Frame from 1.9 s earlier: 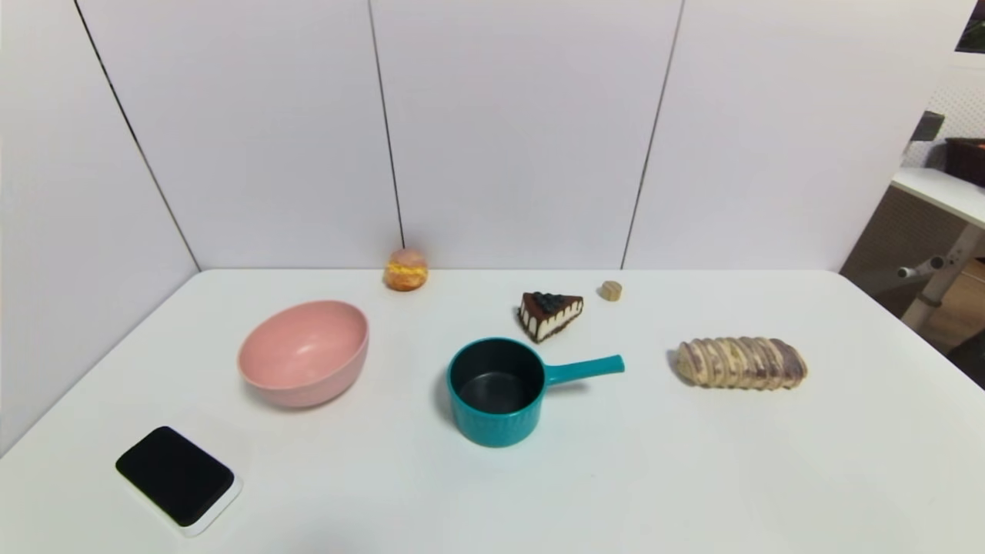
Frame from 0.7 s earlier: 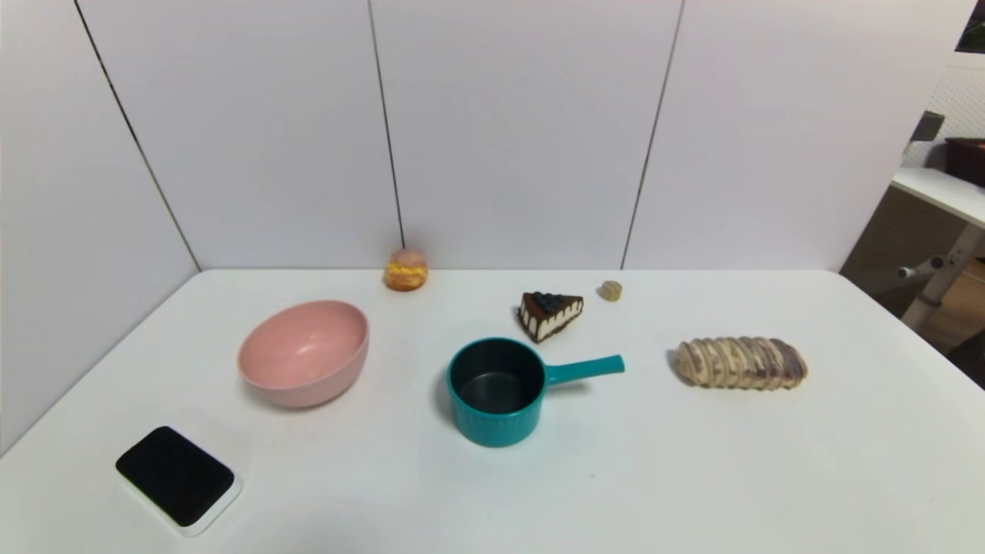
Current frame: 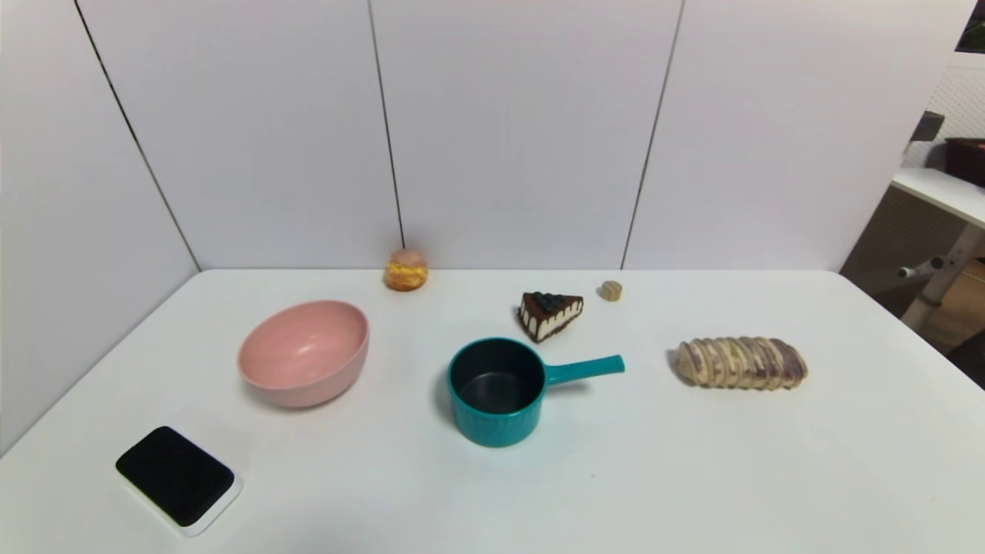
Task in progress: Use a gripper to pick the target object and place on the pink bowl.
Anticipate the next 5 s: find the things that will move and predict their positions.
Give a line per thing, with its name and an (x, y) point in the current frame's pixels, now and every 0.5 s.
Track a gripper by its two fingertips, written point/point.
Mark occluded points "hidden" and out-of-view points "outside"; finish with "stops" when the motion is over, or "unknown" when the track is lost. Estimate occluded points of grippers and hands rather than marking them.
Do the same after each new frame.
robot's left gripper: outside outside outside/(104, 433) (296, 255)/(350, 324) (484, 274)/(529, 347) (553, 316)/(595, 395) (529, 358)/(558, 444) (514, 364)/(541, 446) (500, 378)/(526, 460) (501, 392)/(525, 473) (505, 414)/(517, 454)

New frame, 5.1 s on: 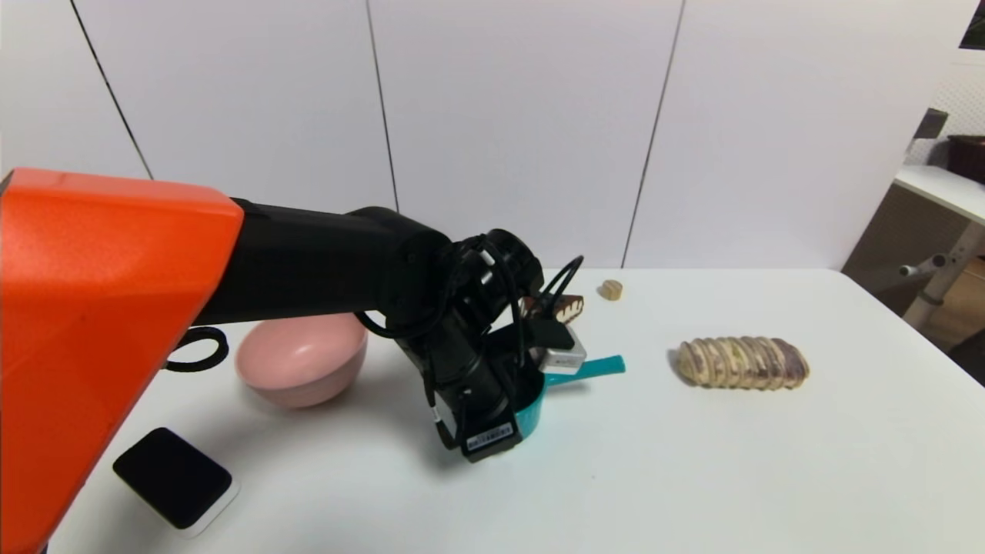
teal saucepan: (509, 389) (488, 380) (432, 327) (352, 283) (304, 287) (307, 312) (312, 324) (317, 333) (322, 340) stops
robot's left gripper: (509, 424)/(514, 443) (505, 426)/(506, 431) (457, 370)/(459, 375) (377, 308)/(380, 313) (329, 316)/(331, 320) (334, 335)/(336, 338) (336, 345)/(340, 350) (322, 328)/(345, 363) (287, 272)/(325, 325) (164, 307)/(231, 379) (7, 418)/(112, 482)

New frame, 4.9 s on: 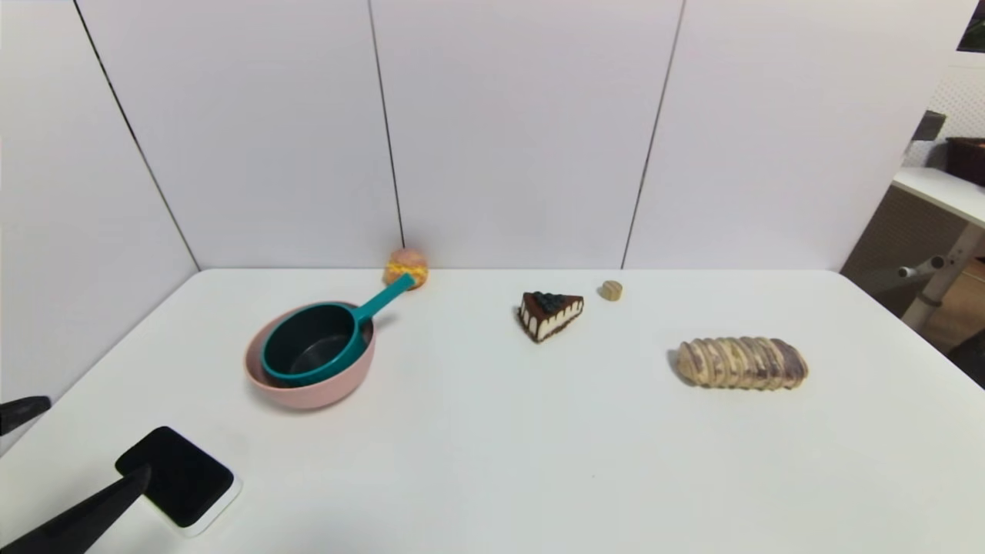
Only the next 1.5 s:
robot's left gripper: (32, 406)/(133, 472) outside outside outside

